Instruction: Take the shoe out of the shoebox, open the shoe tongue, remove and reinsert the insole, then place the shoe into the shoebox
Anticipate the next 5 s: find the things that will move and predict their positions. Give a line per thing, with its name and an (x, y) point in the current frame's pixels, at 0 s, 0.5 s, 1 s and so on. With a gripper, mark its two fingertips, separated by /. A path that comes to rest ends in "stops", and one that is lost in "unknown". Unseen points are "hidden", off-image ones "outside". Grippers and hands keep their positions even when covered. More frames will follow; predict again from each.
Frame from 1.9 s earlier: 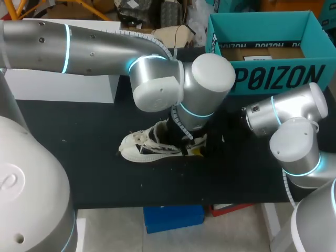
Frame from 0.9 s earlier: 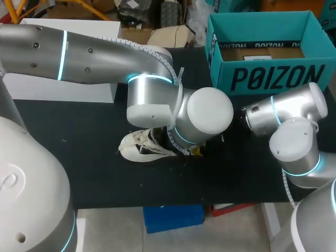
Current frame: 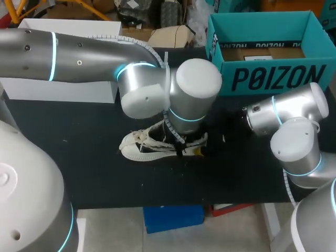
blue and white insole: hidden hidden (165, 145) (166, 145) (166, 144) (166, 144) (167, 144) (169, 142) (176, 138) (183, 133) (188, 118)
robot's left gripper: (171, 149)/(171, 151) (168, 150)/(169, 151) (168, 149)/(168, 150) (167, 144)/(167, 145) (171, 141)/(171, 148) (174, 142)/(175, 151) (186, 140)/(186, 148) (188, 143)/(188, 145) (190, 144)/(190, 146) (203, 130)/(203, 132) (208, 106)/(208, 108)

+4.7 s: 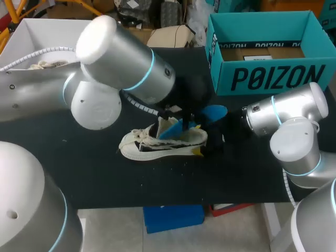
blue and white insole: (190, 125) (187, 113) (192, 103) (195, 89) (198, 75) (201, 66) (204, 58) (207, 50) stops
robot's left gripper: (210, 120)/(210, 122) (205, 104)/(204, 106) (206, 94)/(205, 96) (197, 79)/(196, 81) (208, 56)/(207, 58) (211, 52)/(210, 54) (214, 44)/(213, 45) (219, 23)/(219, 24) (218, 26)/(217, 27) stops
robot's right gripper: (192, 151)/(193, 134) (192, 151)/(193, 134) (192, 151)/(193, 134) (192, 151)/(193, 134) (192, 151)/(193, 134) (192, 151)/(193, 134) (192, 151)/(193, 134) (192, 151)/(193, 134) (198, 147)/(199, 126) (206, 139)/(199, 117) (205, 137)/(196, 116)

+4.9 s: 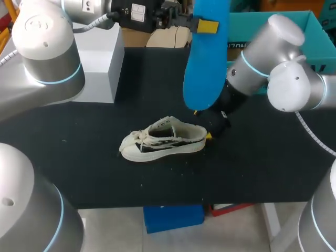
robot's right gripper: (205, 138)/(196, 117) (201, 136)/(192, 116) (195, 140)/(188, 119) (190, 144)/(183, 123) (189, 140)/(181, 120) (197, 141)/(191, 119) (196, 144)/(192, 123) (195, 147)/(190, 127) (200, 146)/(194, 126) (202, 132)/(194, 111) (191, 131)/(182, 111)

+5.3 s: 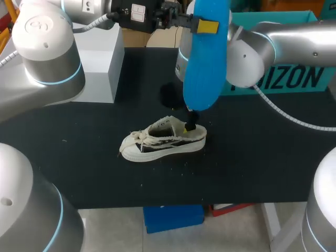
black and white canvas sneaker: (163, 140) (163, 140) (163, 140) (163, 141) (169, 134) (183, 116) (191, 109) (192, 98) (189, 107) (190, 110) (191, 111)
robot's right gripper: (185, 132)/(176, 112) (177, 136)/(168, 116) (172, 137)/(166, 121) (169, 130)/(168, 128) (173, 126)/(173, 126) (189, 105)/(189, 105) (197, 101)/(198, 100) (196, 91)/(197, 91) (191, 103)/(191, 103) (194, 107)/(195, 107) (187, 100)/(202, 101)

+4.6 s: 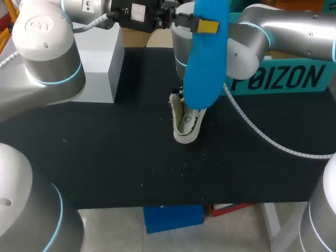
blue and white insole: (207, 50) (207, 50) (207, 50) (207, 50) (207, 50) (210, 56) (214, 66) (214, 73) (217, 93) (209, 119) (203, 136)
robot's left gripper: (218, 26)/(217, 27) (218, 26)/(217, 27) (218, 26)/(217, 27) (218, 26)/(217, 27) (218, 26)/(217, 27) (220, 32)/(219, 33) (227, 57)/(227, 59) (226, 57)/(226, 59) (228, 90)/(228, 93) (217, 119)/(216, 122) (221, 143)/(220, 146)
robot's right gripper: (195, 106)/(196, 106) (187, 97)/(205, 99) (194, 89)/(215, 94) (206, 78)/(220, 92) (211, 75)/(218, 92) stops

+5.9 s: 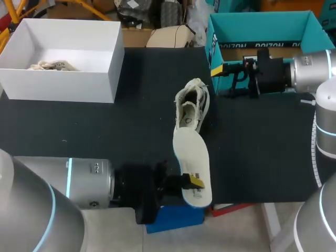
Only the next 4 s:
blue and white insole: (193, 167) (183, 167) (173, 166) (167, 157) (162, 142) (158, 128) (158, 127) (162, 120) (166, 110)
robot's left gripper: (202, 185)/(201, 187) (196, 189)/(195, 191) (183, 197)/(183, 197) (175, 174)/(175, 175) (168, 155)/(168, 156) (166, 144)/(166, 145) (167, 143)/(167, 144) (171, 136)/(171, 137) (175, 126)/(175, 127)

